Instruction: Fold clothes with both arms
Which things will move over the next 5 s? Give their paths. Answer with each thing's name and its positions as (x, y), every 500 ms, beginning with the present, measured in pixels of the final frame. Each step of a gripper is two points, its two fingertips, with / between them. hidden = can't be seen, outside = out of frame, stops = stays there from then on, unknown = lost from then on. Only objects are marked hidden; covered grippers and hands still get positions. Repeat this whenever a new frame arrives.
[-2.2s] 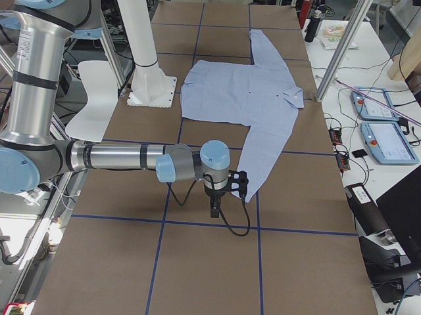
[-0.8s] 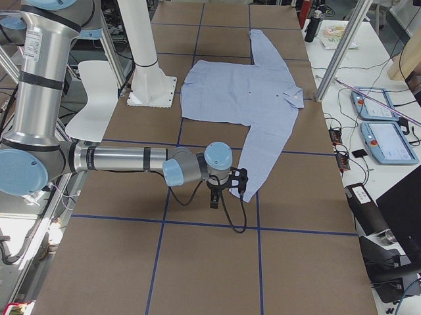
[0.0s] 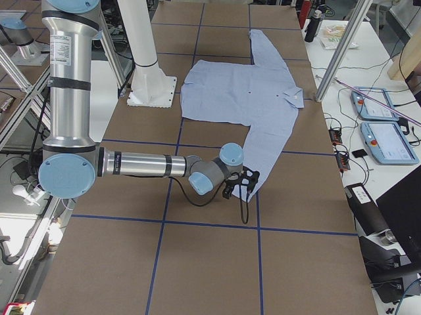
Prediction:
light blue shirt: (248, 104) (248, 104) (248, 104) (248, 104) (248, 103) (248, 103) (248, 102) (247, 98) (246, 95) stops
robot's right gripper: (236, 180)/(229, 195) (237, 181)/(230, 194) (236, 181)/(229, 194) (235, 182)/(229, 194) (235, 185)/(231, 193) (235, 185)/(235, 185) (250, 157)/(250, 157) (261, 115)/(261, 115) (261, 89)/(261, 89) (261, 79)/(261, 79) (258, 73)/(258, 73)

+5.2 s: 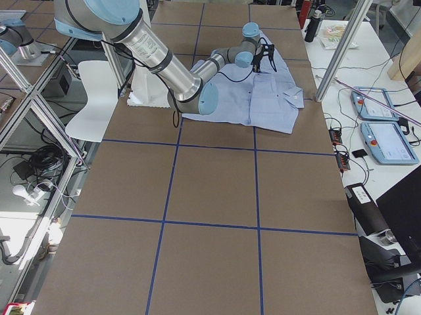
robot's left gripper: outside outside outside outside outside outside/(245, 1) (254, 14)/(251, 18) (250, 26)/(250, 30) (247, 32)/(247, 35) (248, 31)/(248, 34) (251, 29)/(253, 32)
robot's right gripper: (258, 72)/(258, 72) (259, 70)/(259, 71) (258, 68)/(258, 68) (258, 68)/(258, 68) (257, 66)/(257, 68) (258, 59)/(257, 70) (264, 65)/(260, 76) (267, 82)/(262, 95) (266, 89)/(262, 102) stops

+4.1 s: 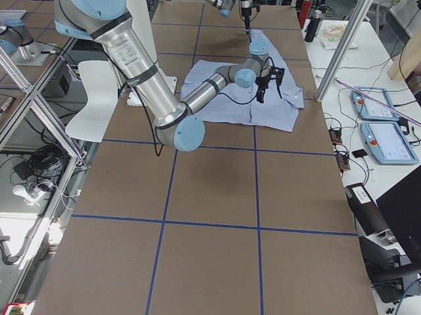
robot's left gripper: (247, 32)/(247, 35) (248, 31)/(249, 34) (252, 29)/(253, 32) (252, 29)/(254, 32) (251, 30)/(253, 33) (251, 32)/(252, 33) (259, 31)/(259, 31) (271, 29)/(271, 29) (260, 58)/(260, 58) (255, 75)/(255, 75) (253, 78)/(255, 79)
robot's right gripper: (266, 89)/(262, 102) (265, 89)/(261, 102) (265, 91)/(261, 104) (266, 92)/(261, 106) (266, 92)/(261, 106) (266, 92)/(261, 106) (264, 101)/(259, 115) (265, 123)/(261, 137) (264, 139)/(259, 154) (261, 143)/(256, 158) (261, 141)/(256, 156)

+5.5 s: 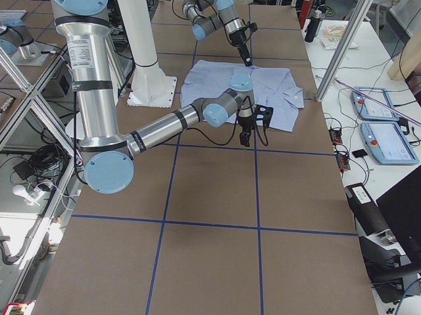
robot's left gripper: (248, 67)/(250, 67) (242, 50)/(241, 51) (250, 38)/(247, 41) (249, 37)/(247, 39) (248, 37)/(246, 39) (248, 36)/(246, 39) (248, 36)/(246, 39) (248, 36)/(246, 39) (248, 37)/(246, 39) (245, 40)/(244, 43) (224, 48)/(224, 51)
robot's right gripper: (253, 130)/(248, 146) (230, 108)/(221, 121) (201, 101)/(190, 112) (191, 109)/(180, 118) (190, 112)/(180, 120) (189, 112)/(180, 119) (189, 108)/(180, 116) (189, 111)/(180, 117) (187, 114)/(185, 116) stops

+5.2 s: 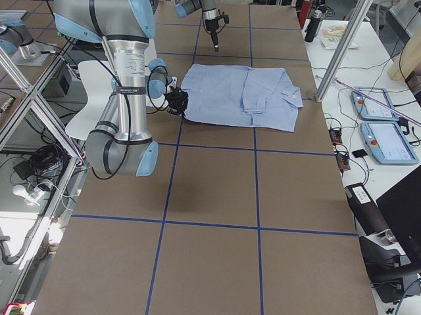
robot's left gripper: (216, 49)/(217, 52) (202, 55)/(204, 60) (196, 59)/(198, 64) (192, 63)/(194, 67) (192, 65)/(194, 70) (192, 67)/(193, 70) (193, 68)/(193, 69) (191, 63)/(191, 63) (190, 56)/(190, 56) (206, 51)/(206, 51) (223, 51)/(223, 51)
robot's right gripper: (185, 118)/(184, 118) (184, 121)/(184, 121) (184, 120)/(184, 121) (185, 120)/(184, 120) (185, 120)/(184, 121) (185, 120)/(184, 121) (185, 120)/(184, 120) (184, 120)/(183, 120) (184, 115)/(184, 115) (199, 107)/(199, 107) (217, 102)/(217, 103)

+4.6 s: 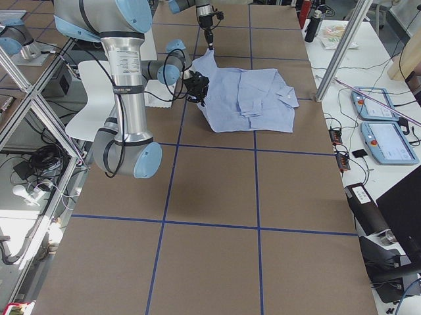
light blue shirt: (246, 98) (249, 97) (253, 97) (256, 97) (258, 98) (261, 99) stops
robot's left gripper: (211, 51)/(211, 51) (225, 50)/(225, 50) (225, 42)/(225, 42) (227, 36)/(227, 37) (240, 40)/(240, 41) (257, 50)/(257, 50) (265, 57)/(265, 57) (269, 61)/(269, 61) (274, 64)/(275, 64) (278, 54)/(283, 57) (270, 49)/(275, 52)
robot's right gripper: (205, 106)/(204, 106) (220, 102)/(219, 102) (227, 100)/(227, 100) (235, 95)/(235, 96) (251, 97)/(250, 98) (260, 104)/(260, 104) (272, 113)/(272, 113) (276, 121)/(276, 121) (285, 124)/(284, 124) (301, 117)/(291, 125) (282, 115)/(270, 126)

